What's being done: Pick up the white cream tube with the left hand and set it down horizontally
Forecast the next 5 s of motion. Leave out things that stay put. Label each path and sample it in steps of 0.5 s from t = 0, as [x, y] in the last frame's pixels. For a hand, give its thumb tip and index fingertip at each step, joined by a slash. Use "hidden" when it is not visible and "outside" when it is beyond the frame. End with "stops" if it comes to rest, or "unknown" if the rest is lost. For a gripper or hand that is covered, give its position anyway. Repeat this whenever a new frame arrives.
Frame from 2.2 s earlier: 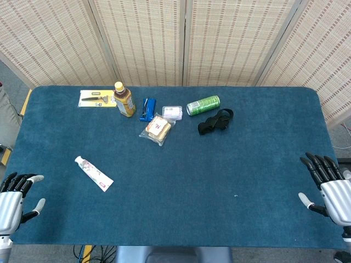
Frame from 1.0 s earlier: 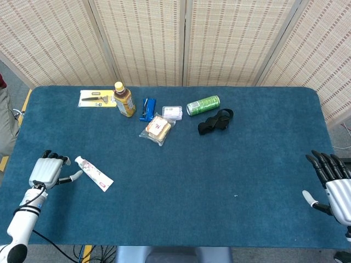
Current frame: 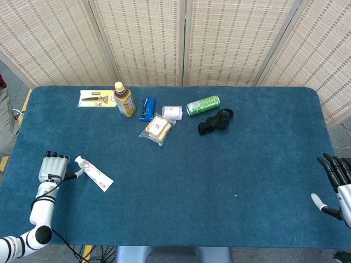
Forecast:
white cream tube: [95, 174] [103, 178] [109, 184] [111, 187] [110, 187] [110, 187] [107, 184] [104, 181] [102, 179] stops
left robot hand: [83, 169]/[69, 161] [102, 168]/[89, 160] [123, 179]/[113, 165] [128, 190]/[129, 169] [117, 197]/[131, 169] [115, 197]/[130, 168] [108, 191]/[122, 163] [101, 186]/[114, 157] [98, 184]/[109, 155] [95, 182]/[106, 153] [100, 187]/[108, 167]

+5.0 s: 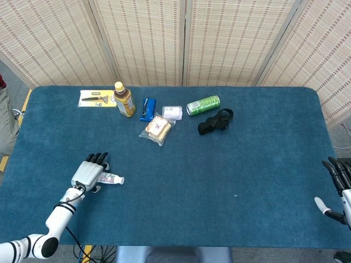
white cream tube: [102, 177] [101, 177] [101, 178] [101, 176] [102, 173] [108, 172] [121, 176] [127, 179] [132, 183] stops
left robot hand: [100, 187]/[108, 167] [101, 184]/[106, 171] [102, 183]/[106, 171] [102, 180]/[104, 171] [102, 177]/[102, 170] [107, 174]/[107, 167] [121, 179]/[121, 172] [128, 182]/[129, 175] [134, 185]/[135, 178] [137, 188]/[138, 181] [136, 188]/[137, 181]
right robot hand: [315, 197]/[322, 161] [315, 197]/[323, 161] [316, 197]/[323, 161] [312, 197]/[318, 161] [303, 197]/[306, 161] [275, 197]/[265, 164] [239, 207]/[213, 181] [207, 203]/[186, 187] [182, 198]/[166, 188] [174, 194]/[160, 187] [171, 193]/[158, 187]

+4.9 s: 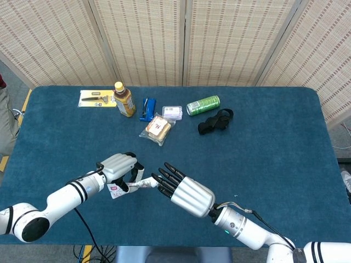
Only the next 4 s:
white cream tube: [133, 185] [132, 185] [131, 186] [129, 184] [126, 182] [116, 175] [111, 168] [111, 165] [111, 165]
left robot hand: [137, 188]/[137, 181] [136, 187]/[136, 180] [135, 188]/[135, 181] [132, 187]/[133, 180] [130, 184]/[130, 177] [118, 177]/[119, 170] [105, 170]/[109, 162] [85, 166]/[91, 149] [55, 177]/[58, 154]
right robot hand: [171, 193]/[158, 187] [171, 191]/[159, 184] [173, 187]/[162, 180] [177, 185]/[165, 176] [184, 184]/[170, 172] [221, 188]/[196, 160] [239, 181]/[217, 152] [261, 171]/[245, 145] [286, 174]/[278, 145]

